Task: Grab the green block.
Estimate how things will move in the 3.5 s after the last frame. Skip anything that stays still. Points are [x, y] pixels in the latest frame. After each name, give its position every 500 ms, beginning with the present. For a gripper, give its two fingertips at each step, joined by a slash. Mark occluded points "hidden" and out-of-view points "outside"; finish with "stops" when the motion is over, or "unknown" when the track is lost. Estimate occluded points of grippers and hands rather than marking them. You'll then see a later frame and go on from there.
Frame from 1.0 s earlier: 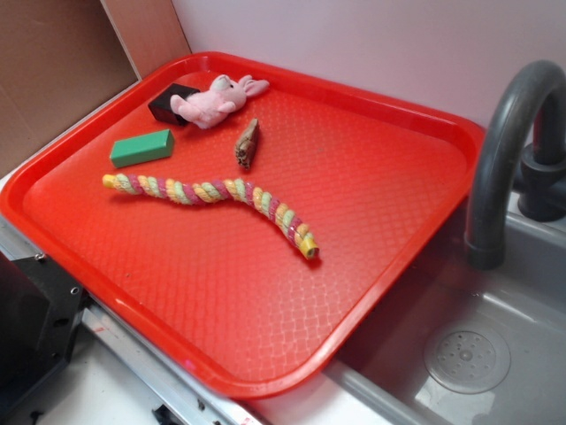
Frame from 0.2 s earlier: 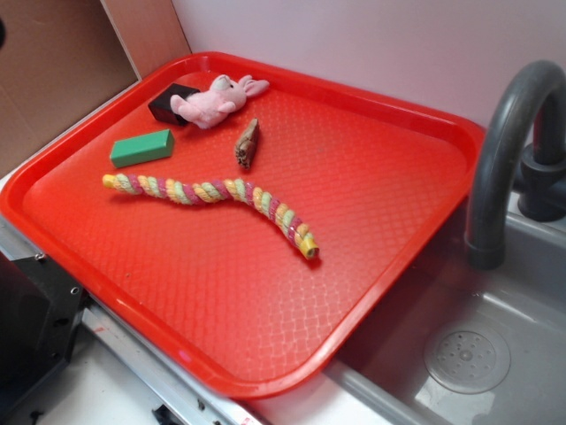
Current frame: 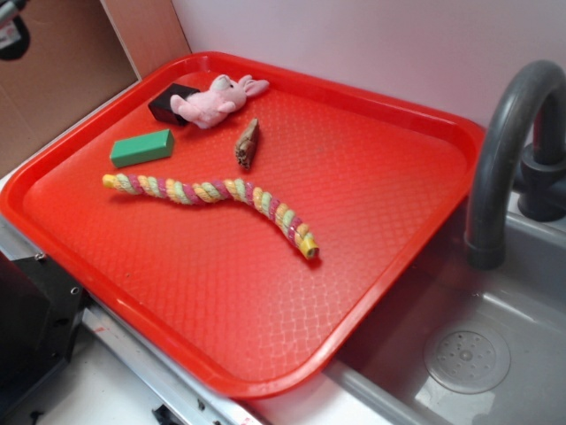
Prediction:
green block: [141, 148] [141, 148] [141, 148] [141, 148] [141, 148] [148, 143] [135, 125] [99, 87]
robot's right gripper: outside/[15, 36] [17, 38]/[35, 67] [56, 65]/[68, 99] [98, 92]/[106, 128] [123, 129]/[130, 161] [139, 136]/[147, 168] [150, 142]/[155, 165] [93, 100]/[117, 114]

